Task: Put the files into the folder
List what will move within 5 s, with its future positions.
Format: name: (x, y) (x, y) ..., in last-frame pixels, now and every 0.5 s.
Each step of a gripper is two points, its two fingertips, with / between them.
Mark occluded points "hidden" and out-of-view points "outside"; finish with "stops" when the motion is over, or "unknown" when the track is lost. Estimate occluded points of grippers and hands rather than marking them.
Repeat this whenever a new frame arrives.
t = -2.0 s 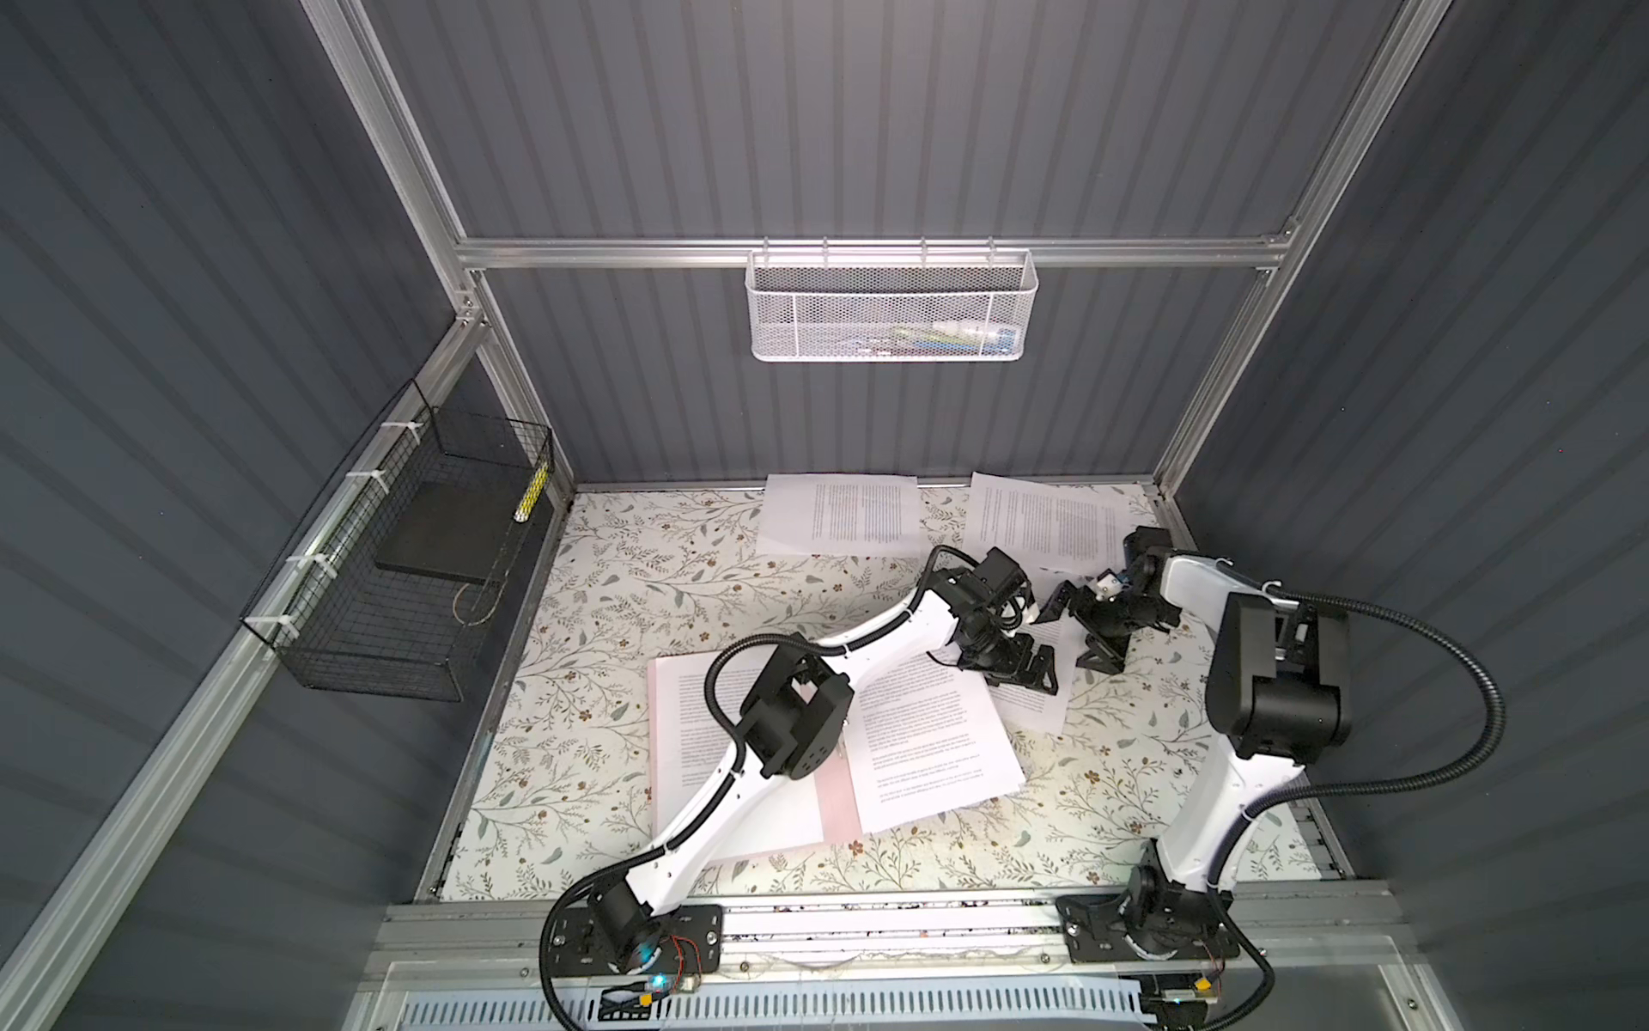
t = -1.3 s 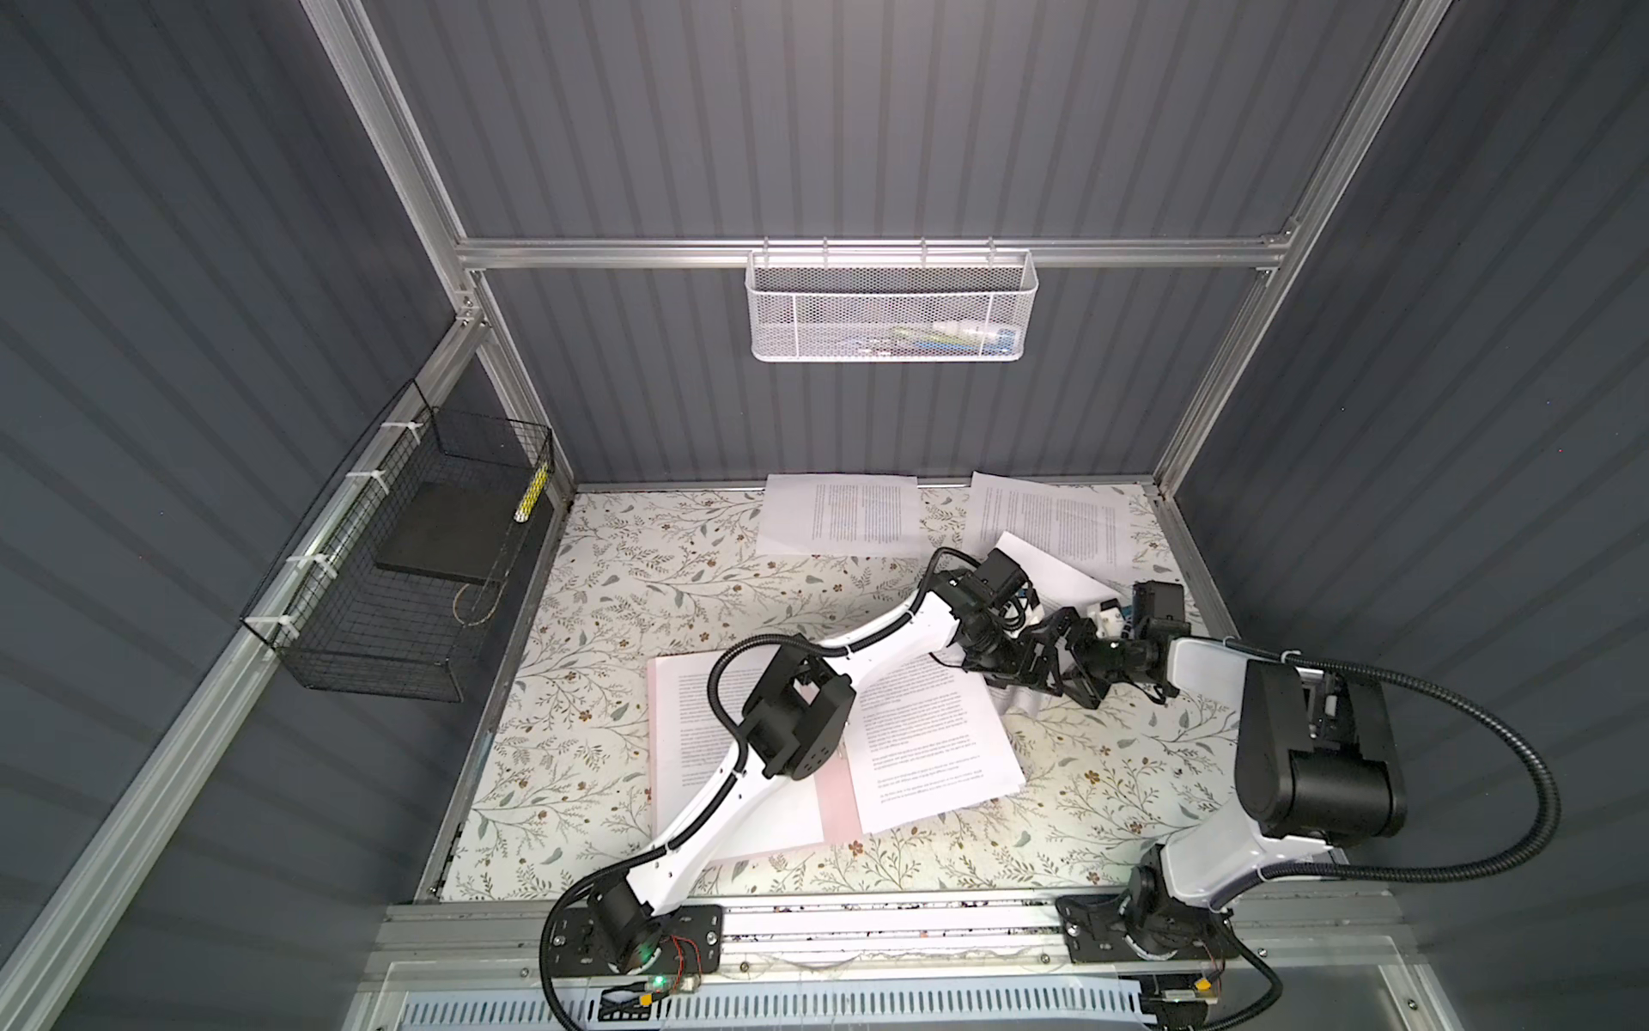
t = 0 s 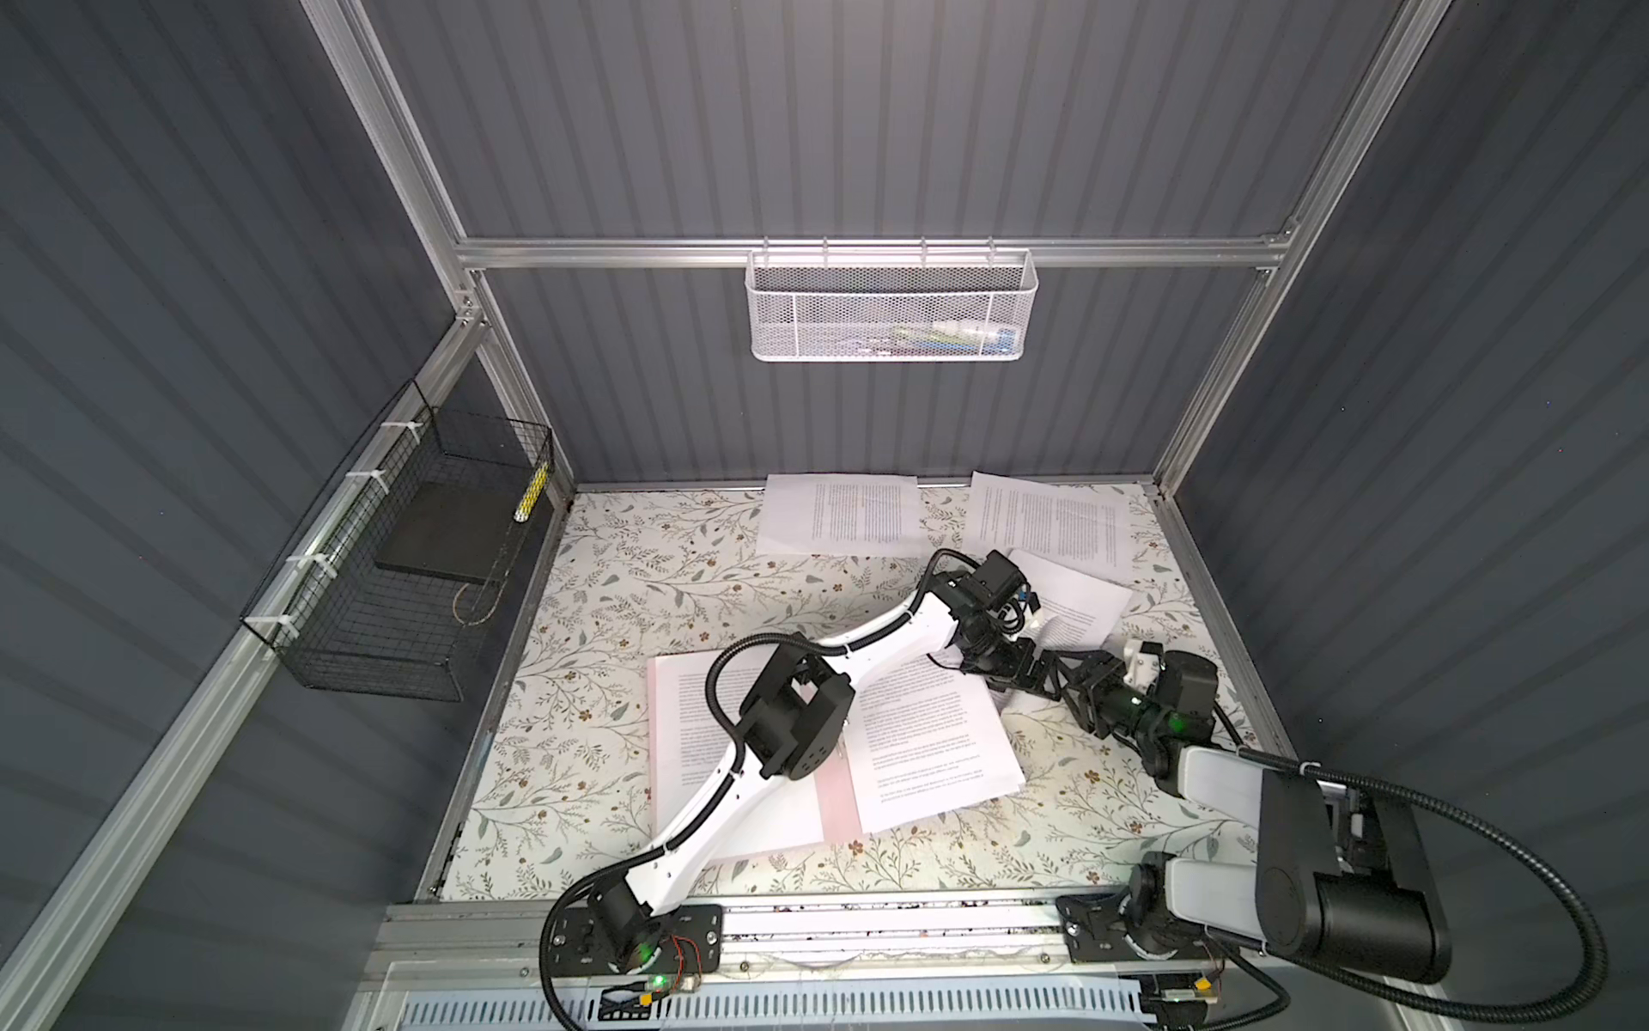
printed paper sheet: (1043, 629) (1050, 637) (1049, 637) (1046, 652) (1046, 652) (1046, 652) (1034, 651) (1010, 648) stops
robot's left gripper: (1008, 691)/(1060, 700) (1004, 692)/(1056, 701) (999, 692)/(1050, 700) (996, 689)/(1046, 696) (995, 689)/(1045, 697) (994, 688)/(1045, 696) (991, 688)/(1043, 696) (986, 688)/(1038, 696) (984, 689)/(1036, 696) (999, 661)/(1052, 669) (961, 667)/(1021, 670)
robot's right gripper: (1051, 655)/(1057, 684) (1052, 669)/(1061, 704) (1045, 666)/(1050, 705) (1062, 637)/(1080, 677) (1081, 615)/(1103, 660) (1098, 585)/(1135, 632) (1082, 578)/(1121, 621) (1020, 593)/(1058, 633) (1022, 602)/(1055, 645) (1028, 570)/(1062, 612) (1003, 597)/(1040, 633)

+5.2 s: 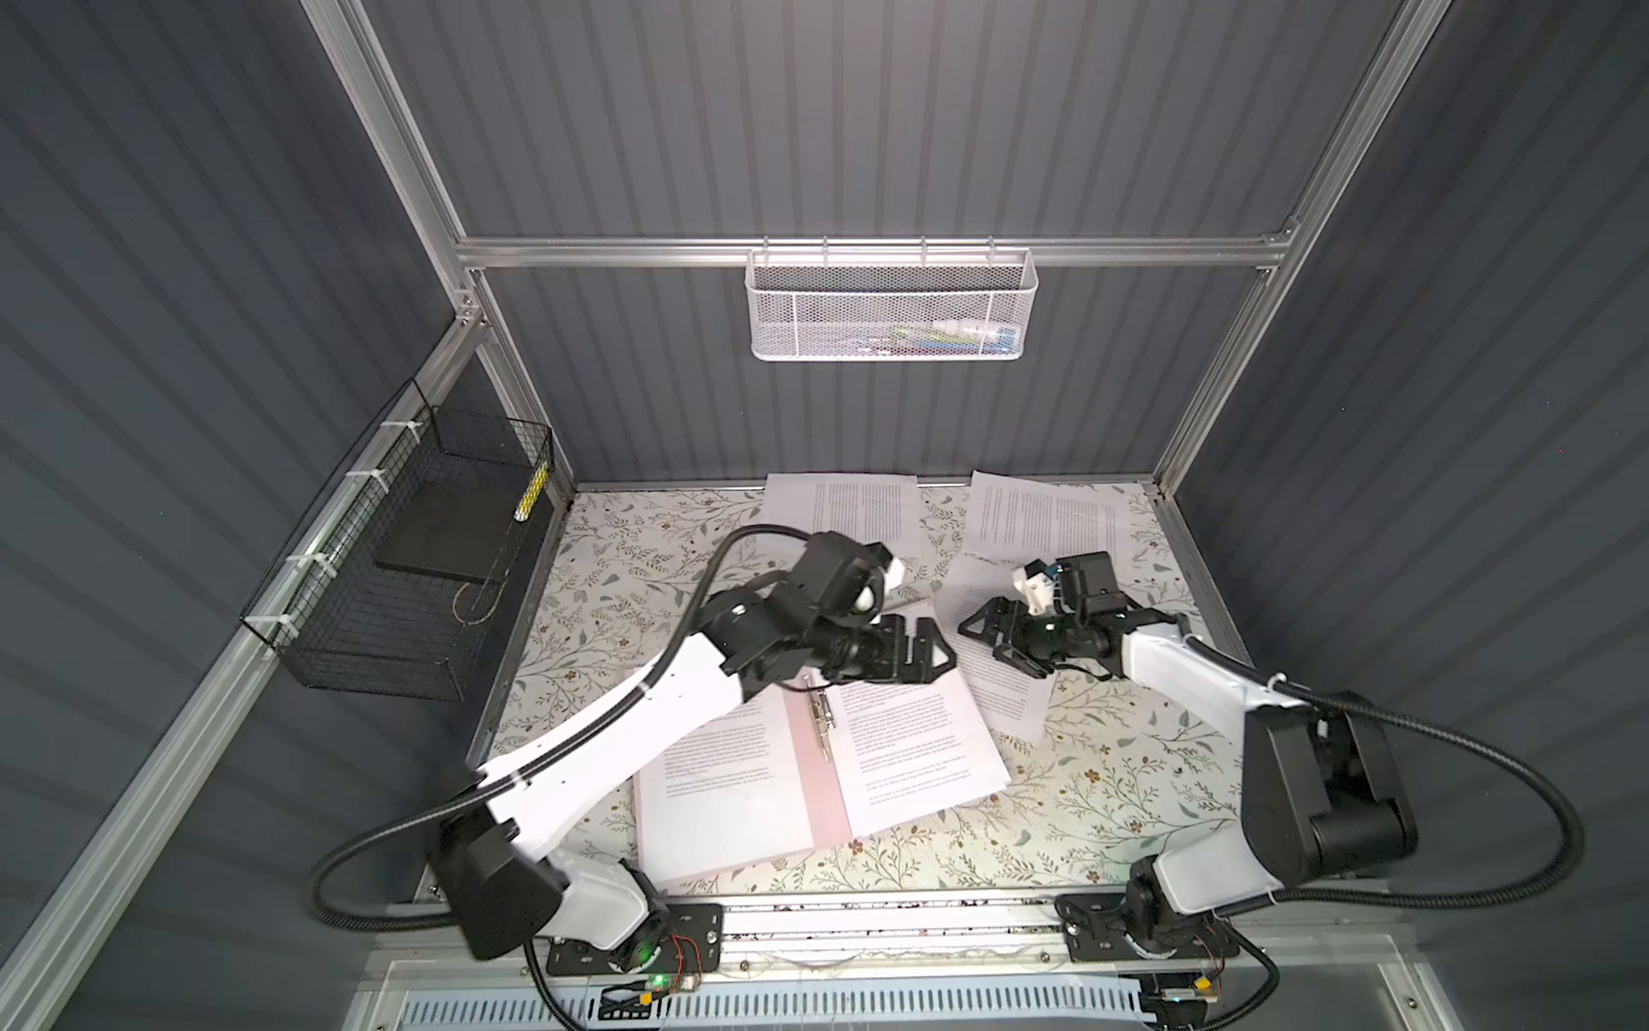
open pink folder: (807, 732) (805, 732) (801, 729) (781, 708) (730, 674) (709, 662) stops
printed paper sheet: (997, 647) (997, 647) (997, 647) (997, 647) (997, 647) (997, 647) (997, 647) (997, 647) (991, 661) (983, 679) (975, 697)
robot's left gripper: (888, 664)/(953, 661) (799, 696)/(862, 678) (800, 692)/(864, 674) (802, 688)/(867, 671) (807, 678)/(871, 663) (832, 661)/(895, 646) (947, 690)/(1013, 687) (987, 703)/(1048, 699) (935, 695)/(994, 690) (918, 652)/(975, 650) (932, 640)/(991, 627)
robot's right gripper: (960, 629)/(992, 652) (928, 657)/(952, 669) (930, 676)/(937, 680) (913, 655)/(914, 656) (840, 623)/(845, 627) (845, 583)/(883, 606) (998, 539)/(1045, 568) (991, 547)/(1030, 576) (996, 586)/(1036, 620) (989, 682)/(1025, 725) (1025, 638)/(1067, 677)

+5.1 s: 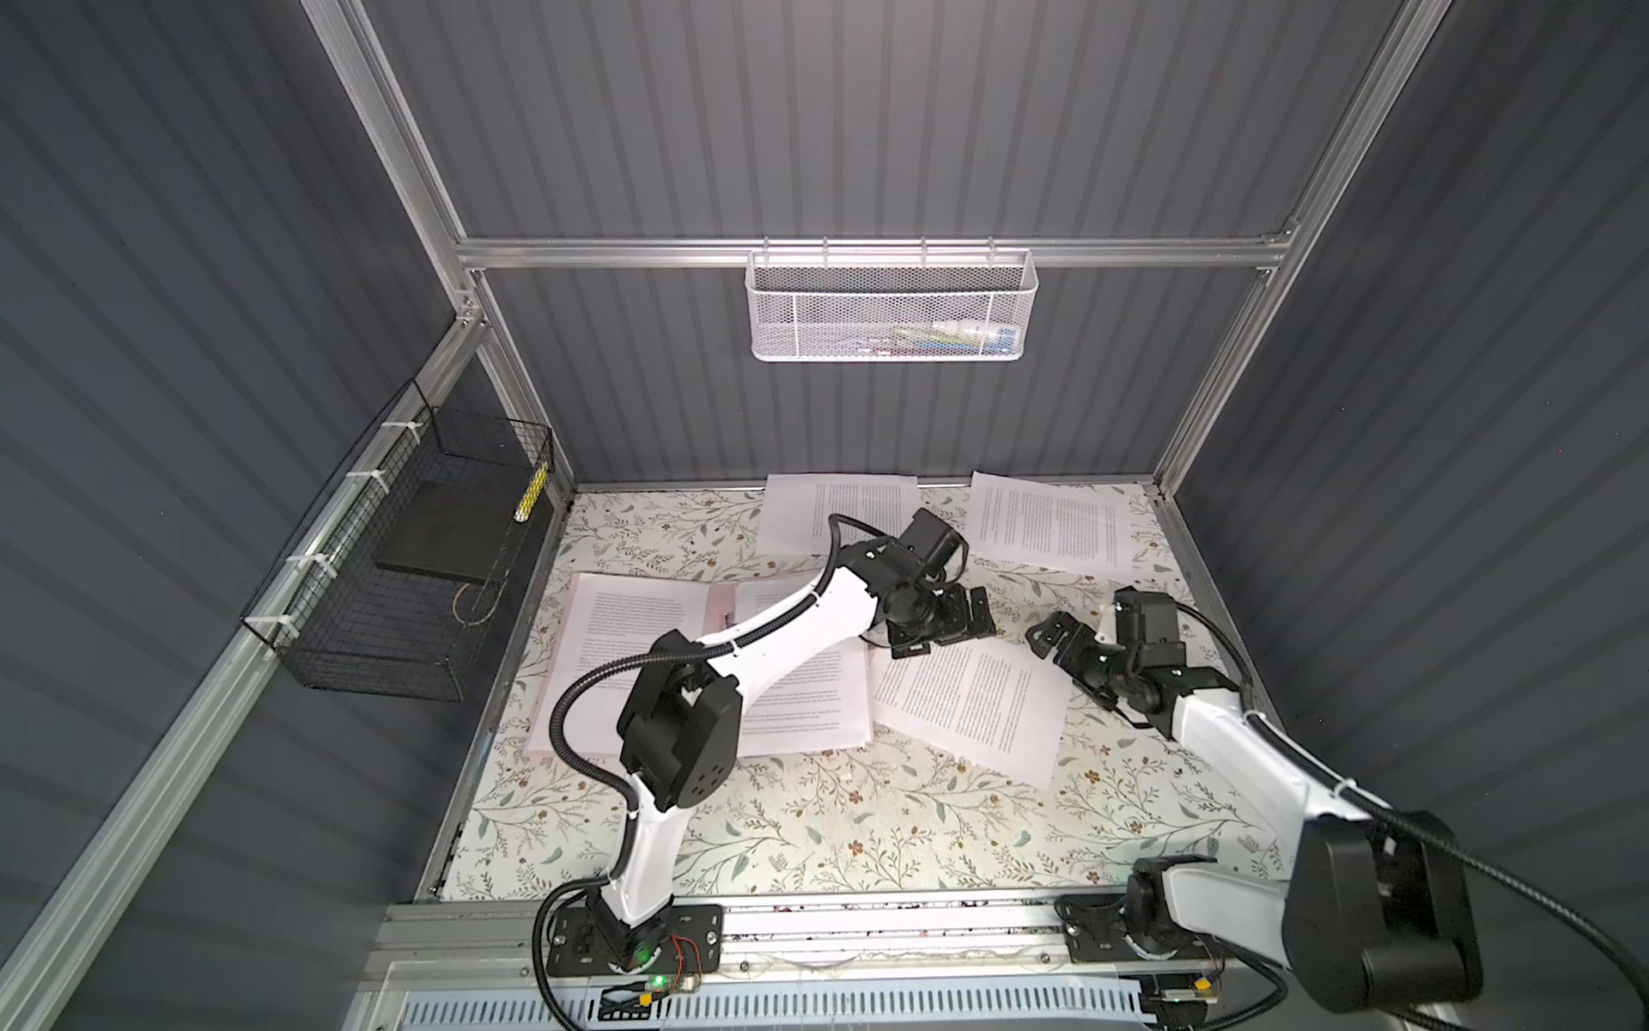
printed paper sheet: (974, 701) (974, 701) (974, 701) (971, 698) (963, 690) (959, 692) (961, 693) (962, 686) (971, 643) (965, 540) (841, 520)
robot's left gripper: (934, 649)/(996, 633) (945, 687)/(1005, 667) (937, 699)/(996, 680) (927, 700)/(986, 686) (921, 696)/(981, 686) (919, 694)/(979, 685) (916, 693)/(976, 684) (917, 693)/(976, 683) (953, 616)/(1014, 612) (766, 592)/(843, 598) (656, 618)/(744, 623)
robot's right gripper: (1028, 634)/(1073, 670) (1023, 637)/(1075, 662) (1024, 645)/(1078, 667) (1010, 649)/(1061, 671) (968, 631)/(998, 663) (960, 648)/(989, 678) (978, 645)/(1016, 669) (1009, 661)/(1022, 667) (1036, 633)/(1038, 634) (934, 494)/(935, 494) (860, 483)/(861, 484)

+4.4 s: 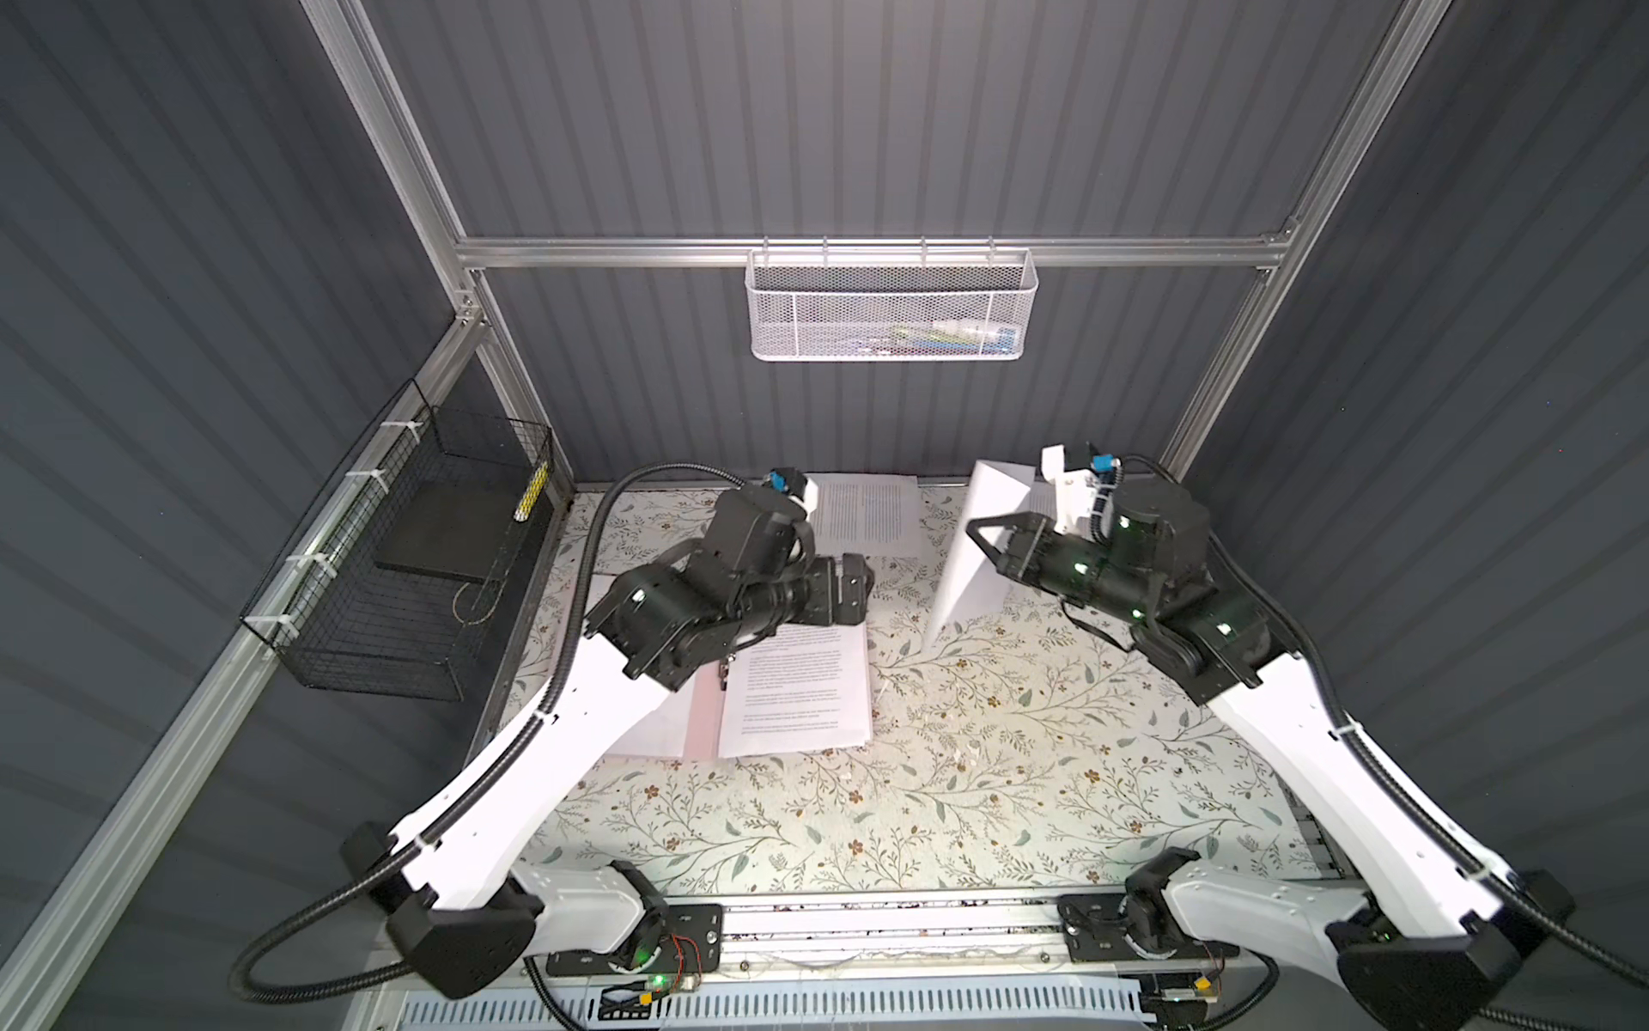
printed paper sheet: (989, 544) (866, 524) (817, 571) (804, 636) (795, 652) (794, 647) (794, 652) stops
robot's left gripper: (799, 576)/(874, 580) (667, 614)/(754, 618) (651, 643)/(737, 653) (651, 666)/(734, 678) (654, 678)/(736, 691) (661, 682)/(742, 694) (664, 683)/(744, 695) (650, 692)/(731, 705) (645, 693)/(726, 707) (657, 702)/(736, 717) (702, 670)/(780, 679)
robot's right gripper: (969, 526)/(971, 527) (851, 452)/(852, 453) (857, 597)/(859, 598) (837, 633)/(839, 635) (826, 670)/(828, 671) (819, 664)/(821, 666) (812, 666)/(814, 667) (802, 672)/(804, 673) (789, 674)/(797, 680) (770, 688)/(809, 723) (785, 705)/(843, 740)

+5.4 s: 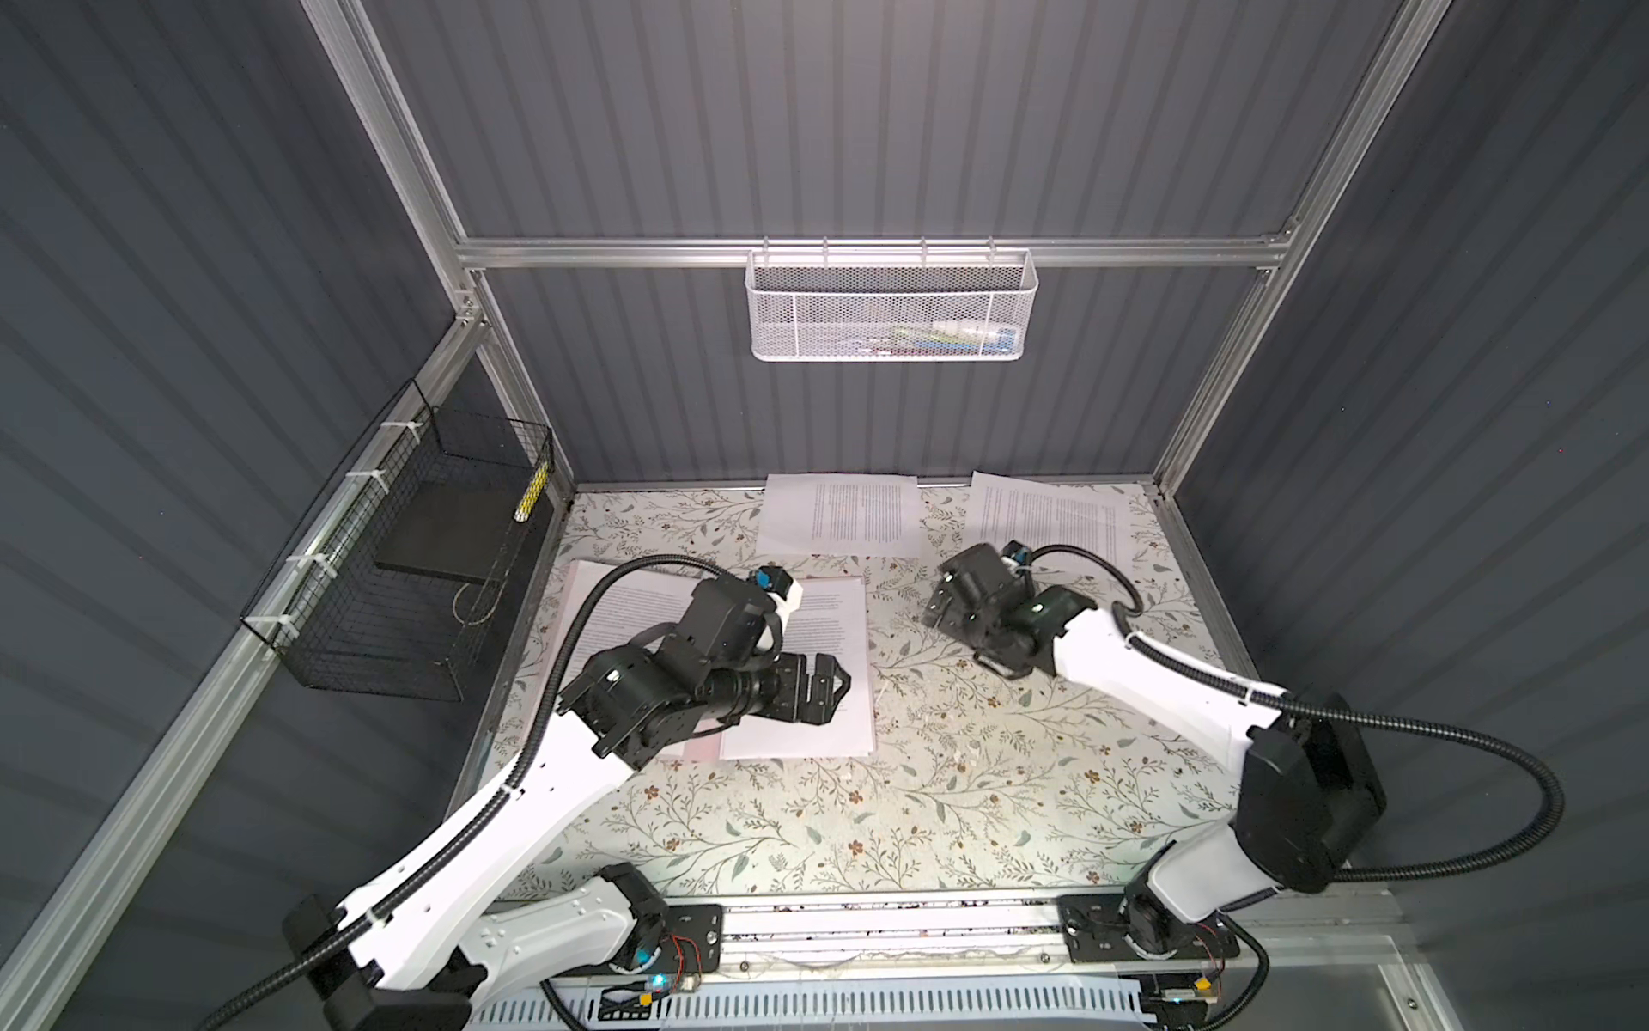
printed paper sheet: (1049, 526) (1049, 526) (1049, 526) (1043, 613) (1038, 700) (1040, 736) (1040, 736) (1019, 730) (989, 722) stops
robot's left gripper: (780, 673)/(848, 683) (815, 668)/(881, 673) (821, 671)/(886, 675) (822, 636)/(890, 643) (842, 617)/(909, 632) (939, 697)/(999, 722) (989, 737)/(1047, 762) (928, 713)/(988, 713) stops
robot's right gripper: (933, 606)/(992, 636) (1015, 529)/(1065, 556) (1010, 507)/(1048, 542) (1000, 532)/(1038, 571) (1001, 669)/(1037, 720) (1068, 692)/(1109, 741) (1105, 702)/(1148, 759) (1093, 692)/(1138, 745) (1073, 694)/(1111, 751) (1051, 694)/(1087, 752) (997, 705)/(1028, 758)

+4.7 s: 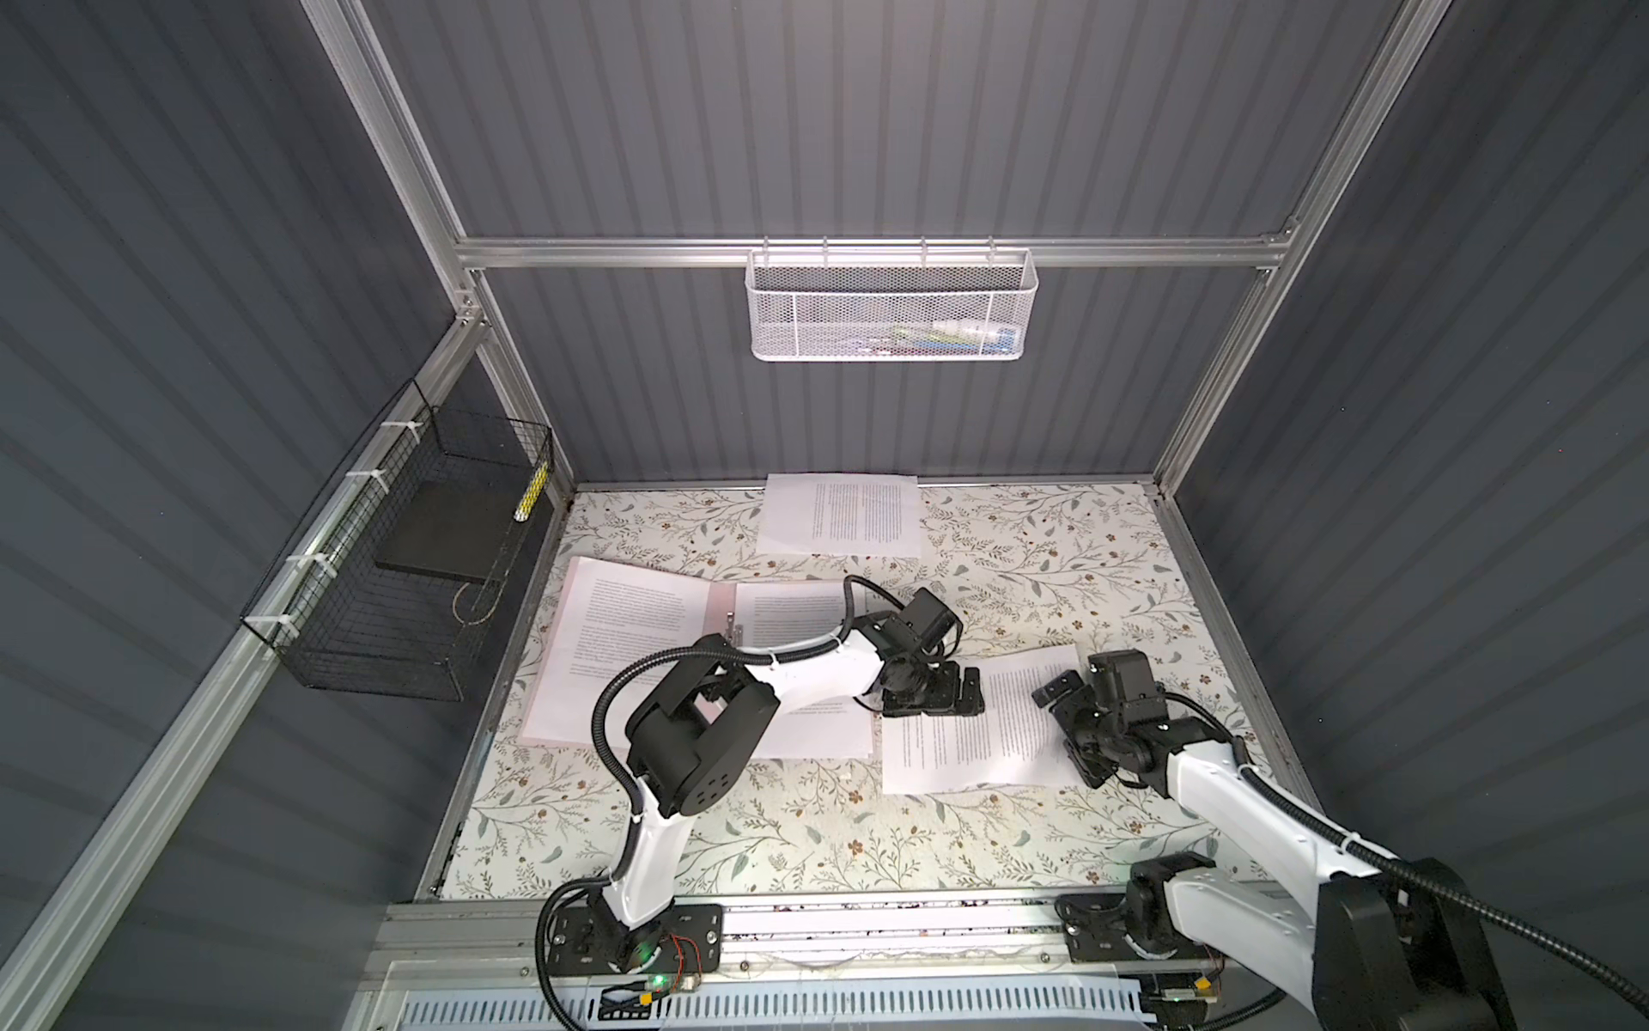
printed paper sheet: (984, 719) (982, 714) (989, 724) (989, 724) (989, 724) (995, 714) (901, 616) (828, 601) (801, 627) (796, 646) (794, 659)
robot's left gripper: (924, 712)/(983, 710) (928, 710)/(987, 707) (930, 708)/(988, 705) (929, 709)/(986, 705) (930, 709)/(986, 700) (942, 695)/(1000, 687) (815, 568)/(890, 576) (639, 611)/(728, 615) (647, 633)/(732, 643) (646, 655)/(730, 666) (655, 663)/(736, 674)
robot's right gripper: (1036, 696)/(1071, 753) (986, 705)/(1014, 757) (968, 726)/(995, 780) (1008, 715)/(1025, 763) (1009, 741)/(1016, 765) (1015, 722)/(1015, 724) (925, 571)/(927, 571) (825, 579)/(826, 580) (839, 630)/(840, 630) (832, 633)/(833, 634) (819, 629)/(820, 630)

